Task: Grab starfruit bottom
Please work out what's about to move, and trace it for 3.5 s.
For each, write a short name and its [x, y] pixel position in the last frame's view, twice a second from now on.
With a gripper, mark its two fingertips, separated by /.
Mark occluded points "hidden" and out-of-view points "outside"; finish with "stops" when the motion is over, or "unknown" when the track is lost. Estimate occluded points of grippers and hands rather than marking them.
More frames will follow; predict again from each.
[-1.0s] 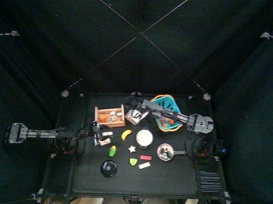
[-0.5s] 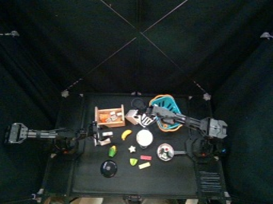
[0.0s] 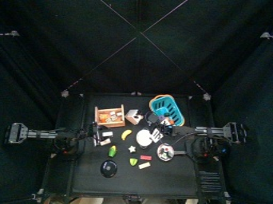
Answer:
left gripper: [109, 127]/[109, 138] [109, 132]/[108, 143] [115, 137]/[113, 147] [124, 141]/[122, 151] [131, 143]/[130, 154] [133, 144]/[131, 154] stops
right gripper: [148, 137]/[151, 131] [150, 142]/[151, 137] [157, 147]/[157, 141] stops

